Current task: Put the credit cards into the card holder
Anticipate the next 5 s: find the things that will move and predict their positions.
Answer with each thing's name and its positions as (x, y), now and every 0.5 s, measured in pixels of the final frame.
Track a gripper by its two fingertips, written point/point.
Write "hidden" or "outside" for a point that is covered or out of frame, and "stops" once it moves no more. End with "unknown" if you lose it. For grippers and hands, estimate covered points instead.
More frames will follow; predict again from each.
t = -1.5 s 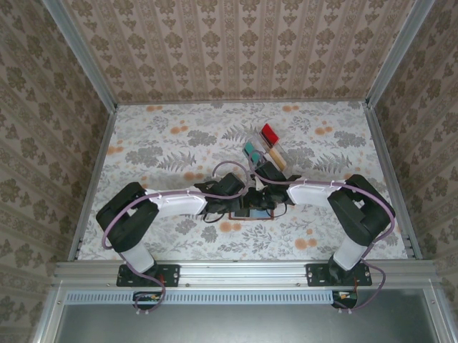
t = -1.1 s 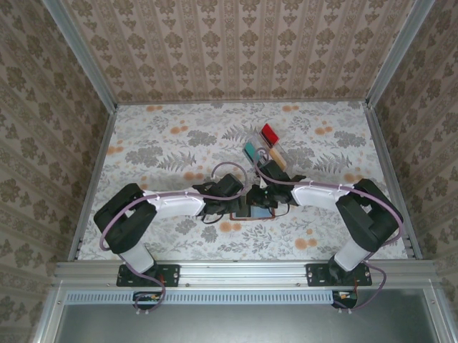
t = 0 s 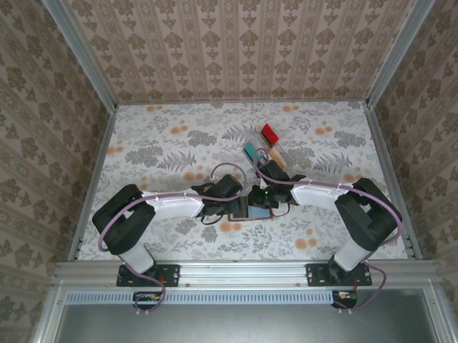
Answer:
robot's left gripper: (227, 206)/(236, 205) (228, 206)/(236, 205) (227, 206)/(235, 205) (227, 206)/(235, 205) (220, 193)/(234, 191) (216, 190)/(231, 185) (214, 190)/(230, 186) (213, 191)/(229, 187) stops
robot's right gripper: (249, 203)/(251, 203) (244, 205)/(246, 206) (257, 196)/(260, 196) (264, 198)/(269, 198) (275, 156)/(285, 154) (265, 163)/(272, 160) (267, 164)/(274, 160) (269, 163)/(275, 159) (271, 161)/(274, 158) (273, 158)/(273, 158) (274, 154)/(274, 154)

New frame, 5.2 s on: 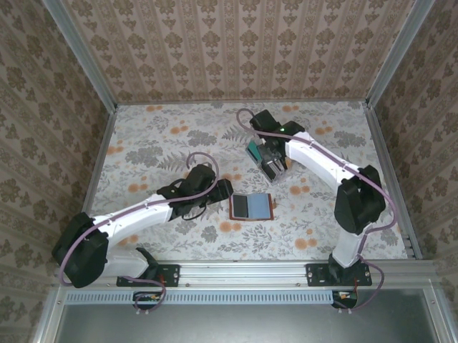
white credit card with black stripe: (267, 156) (260, 158) (254, 161) (247, 163) (242, 170) (236, 177) (232, 183) (236, 188) (242, 204) (244, 205) (250, 206)
robot's left gripper: (213, 193)/(228, 188) (222, 177)/(234, 171) (234, 171)/(243, 166) (239, 167)/(244, 163) (241, 162)/(241, 162) (228, 172)/(228, 172) (226, 182)/(226, 182) (233, 182)/(233, 182) (241, 199)/(242, 199) (243, 201)/(243, 201) (244, 206)/(244, 206)
robot's right gripper: (274, 153)/(274, 153) (272, 157)/(272, 157) (258, 158)/(258, 158) (255, 161)/(255, 161) (256, 162)/(256, 163) (259, 167)/(264, 170) (259, 175)/(264, 178) (256, 192)/(259, 193) (269, 203)/(271, 204) stops

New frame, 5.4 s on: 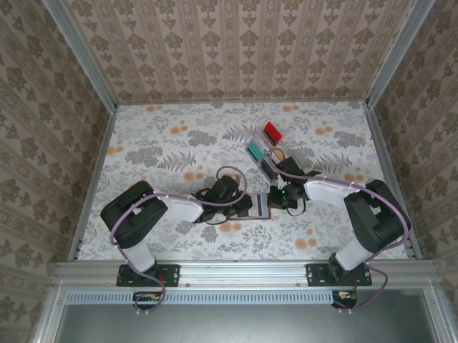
robot's left gripper: (248, 205)/(251, 204) (247, 204)/(252, 204) (242, 204)/(255, 203) (232, 207)/(246, 205) (229, 200)/(244, 198) (221, 191)/(238, 188) (212, 190)/(230, 185) (208, 193)/(225, 187) stops
robot's right gripper: (269, 206)/(270, 206) (267, 205)/(268, 205) (267, 205)/(269, 205) (269, 205)/(272, 206) (272, 184)/(277, 185) (279, 159)/(287, 157) (270, 165)/(277, 163) (268, 169)/(273, 166) (269, 170)/(274, 166) (271, 167)/(275, 164) (272, 164)/(273, 164)

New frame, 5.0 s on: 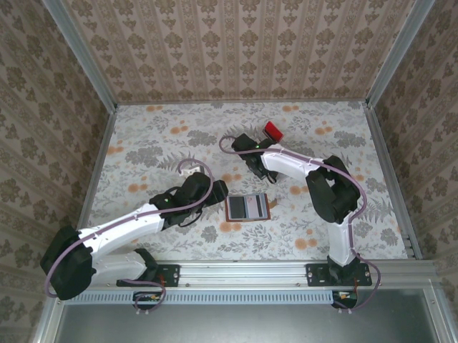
black credit card: (268, 169) (267, 169) (266, 168) (266, 161) (258, 161) (249, 161) (247, 157) (249, 153) (255, 167) (266, 194) (268, 201)
robot's left gripper: (205, 193)/(222, 187) (204, 194)/(222, 188) (206, 194)/(223, 188) (211, 191)/(228, 184) (225, 176)/(237, 166) (239, 163)/(246, 155) (245, 156)/(245, 156) (246, 151)/(246, 151) (230, 175)/(241, 166) (213, 205)/(229, 199) (219, 210)/(229, 207)
robot's right gripper: (272, 165)/(273, 164) (272, 163)/(273, 163) (272, 164)/(272, 164) (273, 158)/(273, 158) (264, 158)/(264, 158) (255, 159)/(255, 159) (256, 159)/(257, 159) (253, 151)/(255, 153) (264, 162)/(264, 162) (272, 198)/(273, 198) (271, 201)/(271, 201)

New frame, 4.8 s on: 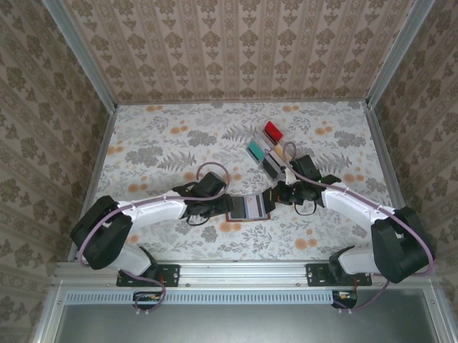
white credit card with black stripe: (255, 207) (255, 206) (253, 205) (248, 204) (242, 206) (241, 208) (240, 209) (239, 208) (238, 207) (241, 208) (242, 209)
black credit card: (268, 201) (267, 201) (263, 200) (257, 198) (265, 198) (261, 200) (254, 206) stops
robot's left gripper: (216, 209)/(229, 206) (223, 209)/(229, 208) (224, 210)/(229, 209) (226, 209)/(231, 208) (227, 209)/(231, 208) (220, 205)/(230, 203) (223, 207)/(230, 206) (224, 207)/(228, 207) (224, 207)/(228, 206) (224, 206)/(228, 206) (228, 207)/(232, 206)
robot's right gripper: (271, 198)/(271, 198) (270, 201)/(270, 201) (266, 198)/(266, 198) (259, 197)/(260, 197) (265, 196)/(265, 196) (266, 193)/(266, 193) (258, 204)/(258, 204) stops

